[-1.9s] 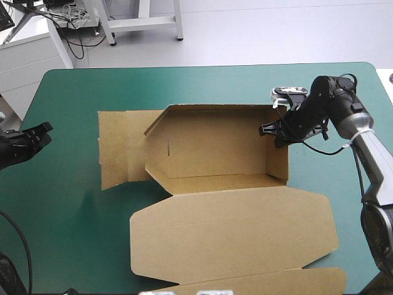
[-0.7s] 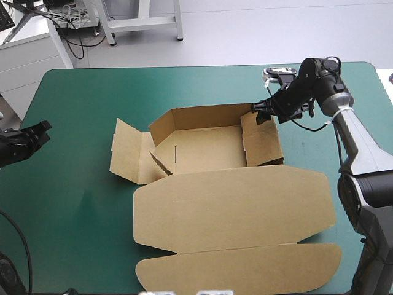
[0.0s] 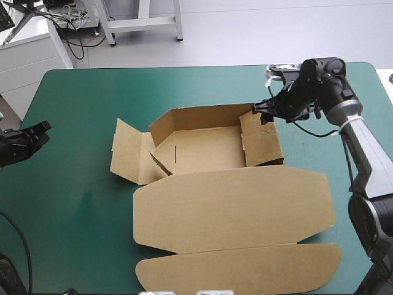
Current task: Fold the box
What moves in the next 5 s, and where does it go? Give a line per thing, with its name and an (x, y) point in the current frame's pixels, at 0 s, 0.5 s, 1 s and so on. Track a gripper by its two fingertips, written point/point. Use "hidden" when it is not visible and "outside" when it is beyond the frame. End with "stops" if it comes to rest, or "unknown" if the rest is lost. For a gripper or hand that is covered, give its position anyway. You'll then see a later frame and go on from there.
brown cardboard box: (228, 198) (228, 198) (228, 198) (225, 195) (214, 179) (206, 171) (213, 171) (222, 173) (227, 175) (230, 177) (220, 175)
left gripper: (50, 126)/(48, 124) (50, 126)/(48, 124) (50, 126)/(48, 124) (50, 126)/(48, 124) (58, 129)/(56, 126) (75, 138)/(74, 135) (114, 139)/(113, 135) (139, 132)/(138, 128) (152, 124)/(151, 120) (162, 118)/(161, 113) (163, 136)/(162, 132)
right gripper: (263, 124)/(293, 120) (261, 136)/(288, 131) (259, 143)/(282, 136) (266, 136)/(272, 134) (269, 112)/(274, 110) (269, 102)/(273, 100) (264, 102)/(268, 100) (263, 103)/(267, 101) (266, 105)/(270, 102) (266, 108)/(270, 105) (256, 108)/(260, 105)

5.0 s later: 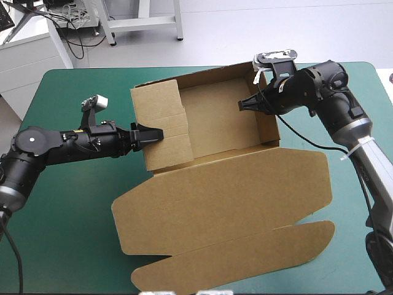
brown cardboard box: (220, 175) (208, 170) (195, 175) (194, 176) (205, 178) (210, 182) (212, 181) (216, 175) (212, 174) (209, 175) (209, 176)
left gripper: (163, 136)/(162, 132) (156, 129)/(155, 125) (145, 129)/(144, 124) (138, 135)/(136, 130) (136, 136)/(131, 135) (143, 136)/(138, 135) (151, 141)/(147, 127) (152, 134)/(148, 117) (153, 131)/(149, 112) (152, 128)/(148, 114) (150, 124)/(145, 119)
right gripper: (256, 108)/(260, 105) (249, 106)/(254, 103) (239, 112)/(243, 109) (236, 115)/(240, 112) (244, 116)/(249, 113) (248, 117)/(253, 115) (248, 118)/(253, 115) (254, 112)/(259, 110) (254, 111)/(258, 109) (254, 113)/(258, 111) (256, 115)/(261, 114)

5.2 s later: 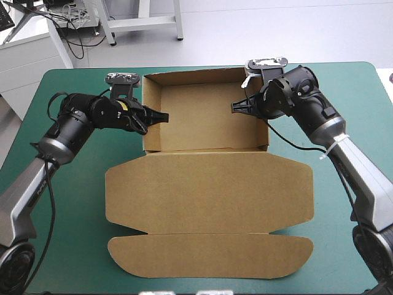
brown cardboard box: (209, 176) (212, 184) (217, 196) (216, 197) (214, 196) (212, 196) (211, 195) (228, 187) (258, 173) (286, 162) (305, 164)
left gripper: (150, 123)/(144, 120) (160, 126)/(154, 125) (169, 137)/(163, 135) (166, 134)/(158, 132) (149, 123)/(133, 119) (133, 112)/(108, 105) (101, 158)/(79, 148) (80, 200)/(62, 190) (73, 210)/(58, 202) (68, 219)/(54, 211) (68, 219)/(55, 212)
right gripper: (257, 116)/(262, 114) (262, 123)/(268, 122) (266, 135)/(271, 134) (264, 136)/(272, 135) (258, 128)/(277, 127) (253, 120)/(282, 120) (249, 132)/(279, 132) (268, 135)/(291, 135) (303, 122)/(317, 121) (332, 111)/(338, 109) outside

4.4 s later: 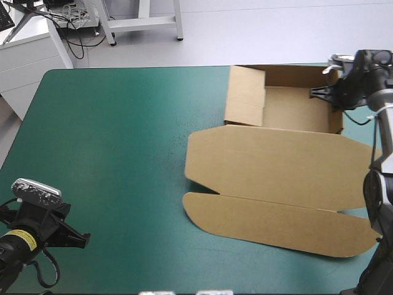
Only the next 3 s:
brown cardboard box: (282, 162) (302, 164) (321, 166) (336, 167) stops
left gripper: (68, 219)/(54, 211) (68, 219)/(54, 212) (68, 220)/(55, 212) (69, 220)/(55, 213) (67, 219)/(57, 213) (61, 220)/(56, 216) (56, 222)/(52, 220)
right gripper: (332, 111)/(338, 109) outside outside outside (368, 123)/(390, 122) (342, 166)/(384, 161) (340, 191)/(381, 186)

